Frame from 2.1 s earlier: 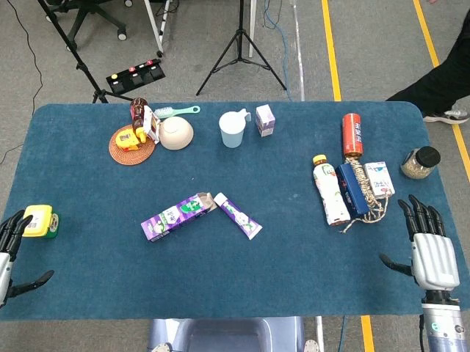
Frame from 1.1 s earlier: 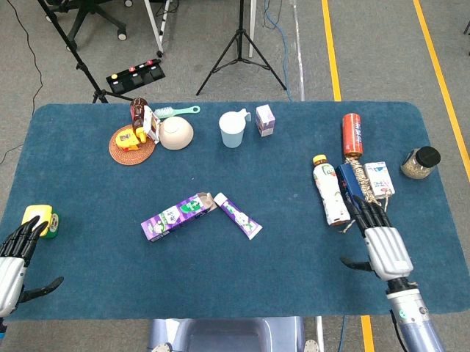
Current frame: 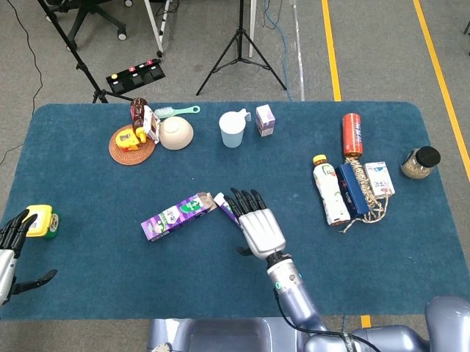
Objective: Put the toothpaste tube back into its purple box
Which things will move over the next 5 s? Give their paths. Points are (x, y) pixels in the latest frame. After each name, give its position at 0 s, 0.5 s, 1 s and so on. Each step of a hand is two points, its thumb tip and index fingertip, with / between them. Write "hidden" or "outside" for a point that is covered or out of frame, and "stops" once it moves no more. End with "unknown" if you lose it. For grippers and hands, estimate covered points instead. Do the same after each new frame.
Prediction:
purple toothpaste tube: (239, 216) (239, 216) (239, 216) (238, 216) (240, 210) (242, 206) (242, 206) (242, 207) (241, 206) (240, 205) (247, 199)
left robot hand: (56, 271)/(37, 215) (57, 269)/(38, 213) (59, 268)/(40, 213) (60, 268)/(41, 213) (59, 267)/(40, 212) (59, 266)/(40, 212) (60, 266)/(41, 212) (60, 265)/(42, 211) (60, 266)/(42, 211) (61, 266)/(44, 212) (79, 264)/(68, 209)
right robot hand: (238, 249)/(225, 197) (234, 239)/(218, 192) (237, 233)/(220, 193) (241, 224)/(226, 187) (243, 215)/(232, 177) (245, 211)/(235, 178) (245, 212)/(237, 189) (245, 213)/(240, 195) (246, 213)/(241, 197) (244, 213)/(239, 197) (251, 209)/(245, 189)

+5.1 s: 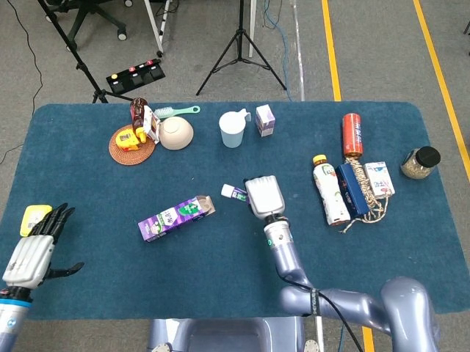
purple toothpaste box: (175, 219) (175, 219) (175, 219) (175, 219) (177, 218) (185, 215) (196, 214) (200, 212) (203, 209) (208, 209) (211, 211)
purple toothpaste tube: (249, 197) (269, 201) (277, 200) (281, 201) (284, 203) (285, 207) (288, 210) (298, 208) (293, 212) (283, 216) (274, 219)
left robot hand: (83, 263)/(74, 208) (125, 250)/(121, 197) (162, 246)/(161, 194) (164, 242)/(163, 193) (168, 238)/(169, 203) (170, 234)/(175, 204) (173, 230)/(186, 200) (176, 225)/(191, 196) (178, 222)/(193, 193) (184, 223)/(198, 194) (188, 225)/(203, 195)
right robot hand: (253, 208)/(247, 187) (273, 211)/(267, 188) (281, 211)/(276, 188) (284, 210)/(281, 188) (287, 212)/(284, 191) (287, 216)/(285, 195) (291, 217)/(289, 197) (300, 216)/(299, 196) (296, 220)/(294, 199) (286, 224)/(282, 202) (278, 227)/(272, 204)

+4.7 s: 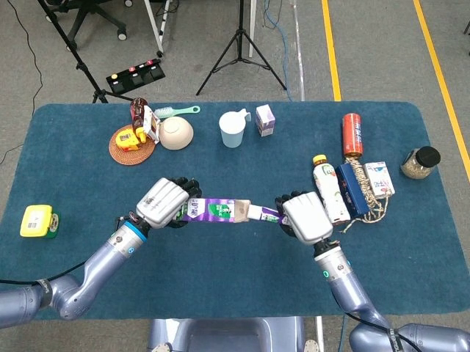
purple toothpaste box: (209, 210) (213, 211) (214, 213) (214, 212) (216, 211) (219, 213) (218, 213) (220, 213) (223, 214) (227, 215) (230, 217)
purple toothpaste tube: (279, 217) (270, 220) (269, 220) (271, 219) (273, 218) (274, 216) (275, 213) (275, 215) (273, 217) (267, 219) (261, 219)
left robot hand: (186, 224)/(201, 194) (189, 225)/(204, 196) (192, 226)/(206, 197) (191, 225)/(206, 195) (192, 224)/(208, 193) (196, 225)/(212, 196) (195, 225)/(211, 196) (198, 225)/(214, 196) (200, 226)/(216, 196) (203, 228)/(220, 198) (207, 229)/(223, 199)
right robot hand: (282, 225)/(278, 203) (275, 228)/(268, 205) (272, 228)/(263, 205) (275, 227)/(264, 202) (276, 226)/(265, 202) (274, 224)/(263, 201) (276, 222)/(266, 199) (274, 224)/(264, 201) (270, 226)/(261, 204) (262, 229)/(252, 208) (255, 230)/(245, 209)

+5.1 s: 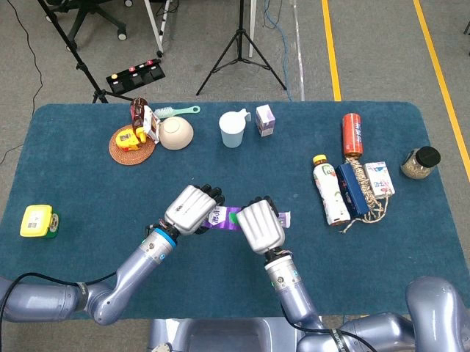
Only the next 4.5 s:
purple toothpaste box: (231, 218) (231, 217) (229, 217) (228, 215) (233, 219) (233, 216) (220, 209) (205, 205) (211, 213) (211, 213)
purple toothpaste tube: (259, 219) (257, 220) (254, 217) (251, 208) hidden hidden hidden hidden hidden hidden
left robot hand: (208, 230)/(224, 199) (209, 230)/(223, 200) (209, 231)/(222, 201) (216, 232)/(225, 203) (224, 233)/(230, 202) (223, 230)/(230, 201) (204, 221)/(214, 194) (187, 219)/(197, 191) (191, 224)/(204, 176) (170, 218)/(178, 165)
right robot hand: (253, 230)/(244, 209) (250, 229)/(240, 209) (246, 227)/(236, 205) (243, 219)/(233, 195) (243, 208)/(233, 183) (269, 181)/(265, 150) (296, 183)/(289, 146) (323, 192)/(316, 158) (335, 194)/(331, 164) (339, 210)/(341, 170)

